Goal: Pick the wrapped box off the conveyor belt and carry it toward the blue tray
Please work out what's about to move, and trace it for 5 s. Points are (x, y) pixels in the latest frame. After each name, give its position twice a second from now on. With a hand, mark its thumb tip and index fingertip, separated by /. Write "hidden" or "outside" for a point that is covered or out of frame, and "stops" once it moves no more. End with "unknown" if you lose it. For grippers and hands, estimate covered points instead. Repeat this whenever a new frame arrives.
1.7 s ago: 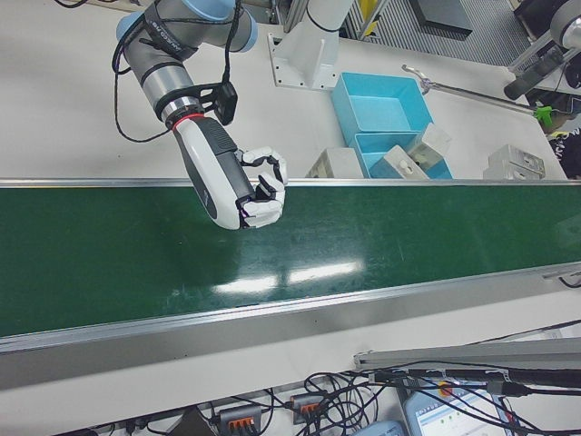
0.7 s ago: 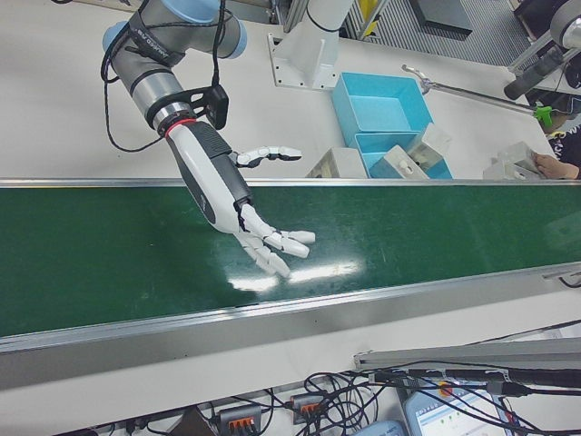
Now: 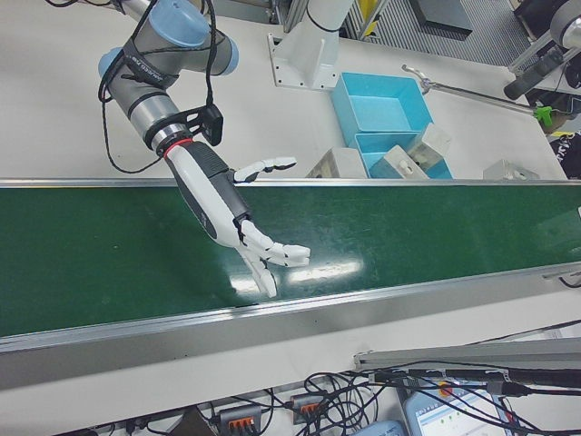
white plastic-wrapped box: (579, 213) (578, 216) (577, 218) (576, 218) (574, 217) (573, 217) (571, 216) (567, 216) (564, 215) (558, 215) (552, 215)
white five-fingered robot hand: (296, 161)/(309, 260) (289, 161)/(302, 259) (285, 161)/(299, 258) (285, 161)/(300, 256) (286, 162)/(301, 255) (288, 163)/(303, 253) (288, 163)/(303, 253) (286, 161)/(302, 254) stops

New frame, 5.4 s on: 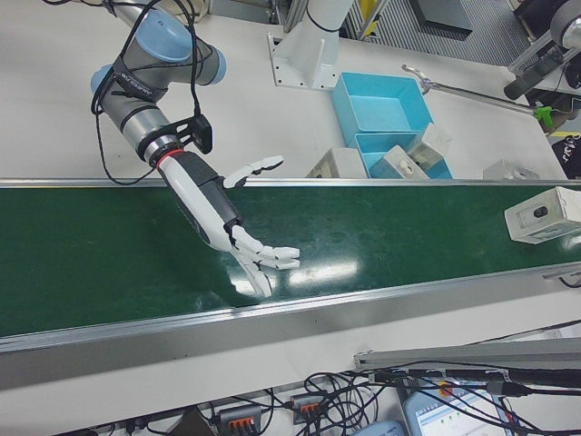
white plastic-wrapped box: (547, 215) (540, 216) (533, 216) (524, 216) (516, 217) (507, 217) (499, 218) (489, 218) (478, 219) (467, 219) (457, 219)
white five-fingered robot hand: (282, 159)/(300, 253) (283, 160)/(300, 252) (284, 161)/(300, 251) (284, 162)/(300, 250) (285, 162)/(300, 250) (286, 162)/(301, 249) (287, 163)/(302, 248) (287, 167)/(302, 249) (287, 171)/(301, 251) stops

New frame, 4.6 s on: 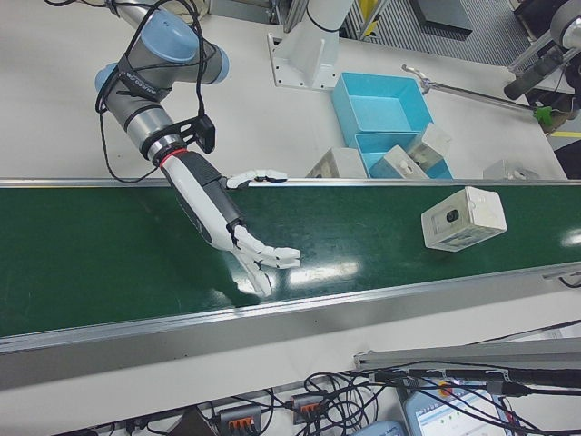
white plastic-wrapped box: (464, 219) (454, 219) (444, 220) (434, 220) (421, 221) (408, 221) (396, 222) (384, 223) (371, 223) (357, 224) (342, 224)
white five-fingered robot hand: (287, 176)/(300, 253) (287, 175)/(300, 253) (287, 173)/(301, 253) (287, 174)/(302, 253) (288, 176)/(302, 253) (289, 179)/(303, 253) (293, 180)/(307, 251) (299, 181)/(314, 250) (304, 182)/(321, 248) stops

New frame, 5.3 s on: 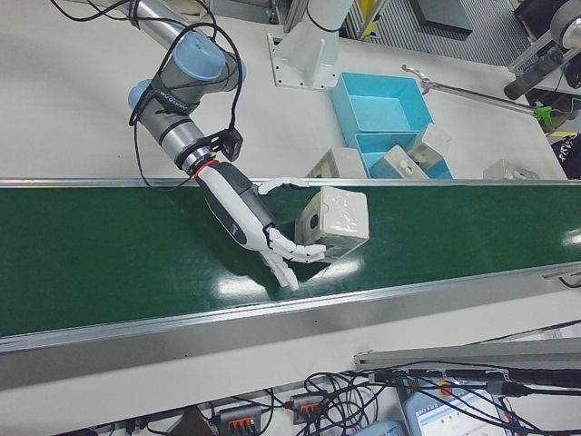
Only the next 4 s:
white plastic-wrapped box: (332, 224) (324, 222) (316, 221) (322, 204) (340, 178) (369, 151) (417, 124) (434, 112) (441, 139)
white five-fingered robot hand: (309, 183)/(326, 248) (305, 183)/(326, 247) (302, 183)/(327, 246) (310, 169)/(336, 230) (327, 146)/(352, 202) (356, 122)/(380, 175) (408, 97)/(429, 150) (426, 88)/(444, 134) (432, 84)/(462, 136)

